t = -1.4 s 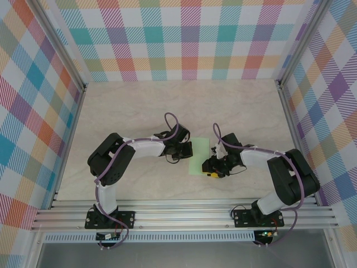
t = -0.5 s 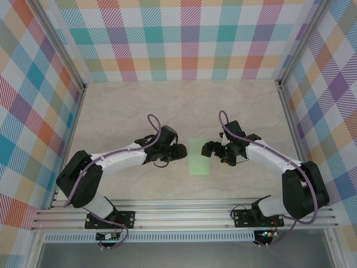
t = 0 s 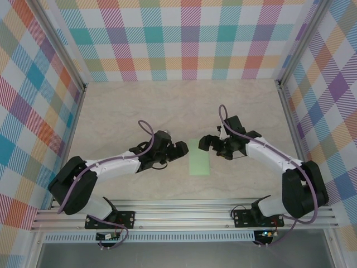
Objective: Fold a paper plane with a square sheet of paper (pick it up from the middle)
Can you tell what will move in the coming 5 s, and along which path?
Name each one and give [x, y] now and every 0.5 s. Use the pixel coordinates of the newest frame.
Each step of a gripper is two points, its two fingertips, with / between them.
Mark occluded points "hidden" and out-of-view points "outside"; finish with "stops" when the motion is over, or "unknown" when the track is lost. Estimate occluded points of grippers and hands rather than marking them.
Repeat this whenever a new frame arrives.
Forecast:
robot's left gripper: [173, 155]/[186, 149] [177, 159]/[185, 154] [179, 160]/[186, 156] [181, 159]/[188, 155] [183, 161]/[189, 157] [183, 161]/[190, 157] [183, 161]/[190, 157] stops
robot's right gripper: [200, 147]/[216, 154] [199, 155]/[208, 159] [200, 154]/[209, 158] [200, 155]/[209, 160] [200, 155]/[209, 159] [200, 153]/[209, 158] [200, 155]/[209, 159] [200, 155]/[209, 160] [200, 153]/[208, 158] [200, 155]/[208, 160] [201, 155]/[208, 160]

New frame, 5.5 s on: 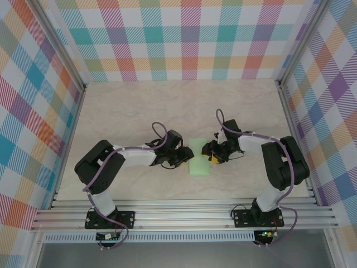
robot's left gripper: [187, 161]/[193, 157] [188, 163]/[194, 159] [189, 163]/[195, 159] [190, 162]/[196, 158] [192, 159]/[198, 155] [195, 153]/[200, 150] [195, 152]/[201, 147] stops
robot's right gripper: [202, 155]/[209, 159] [202, 156]/[209, 160] [203, 156]/[209, 160] [203, 156]/[209, 160] [203, 155]/[209, 159] [205, 154]/[214, 159] [208, 157]/[217, 162] [201, 168]/[211, 167] [194, 174]/[204, 168] [189, 174]/[199, 167] [194, 170]/[201, 165]

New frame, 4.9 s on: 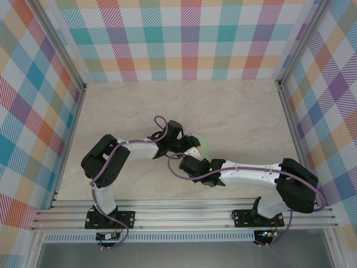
robot's left gripper: [195, 151]/[200, 146] [195, 151]/[200, 146] [188, 149]/[195, 143] [178, 150]/[185, 144] [183, 155]/[190, 151] [193, 157]/[198, 154] [196, 159]/[200, 157] stops
robot's right gripper: [193, 170]/[200, 165] [196, 167]/[199, 166] [197, 167]/[198, 166] [198, 164]/[200, 163] [203, 161]/[204, 161] [204, 157]/[205, 157] [204, 157]/[205, 156] [204, 156]/[206, 156] [205, 155]/[206, 155] [206, 151]/[211, 151] [204, 159]/[208, 160]

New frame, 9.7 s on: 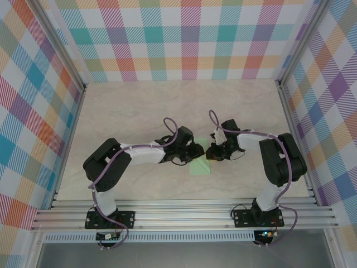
robot's right gripper: [206, 158]/[207, 159] [206, 158]/[207, 159] [206, 158]/[207, 159] [206, 155]/[210, 155] [204, 162]/[205, 163] [205, 167]/[206, 167] [208, 168]/[209, 168] [208, 169]/[210, 170] [211, 173]/[213, 173] [208, 170]/[210, 171] [207, 173]/[209, 174]

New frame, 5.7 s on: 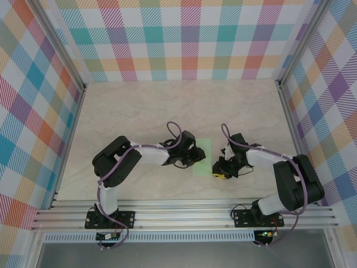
robot's left gripper: [200, 160]/[204, 158] [200, 160]/[204, 158] [200, 160]/[206, 157] [202, 157]/[208, 153] [207, 161]/[213, 158] [204, 165]/[210, 162] [203, 163]/[210, 160] [199, 158]/[206, 156] [191, 150]/[198, 147] [198, 149]/[203, 147] [202, 155]/[206, 153]
robot's right gripper: [213, 174]/[216, 175] [208, 168]/[209, 169] [210, 172]/[211, 173] [210, 172]/[211, 173] [210, 172]/[211, 173] [210, 172]/[211, 172] [210, 172]/[210, 172] [210, 172]/[210, 172] [210, 172]/[210, 172] [209, 171]/[210, 171] [209, 169]/[210, 169]

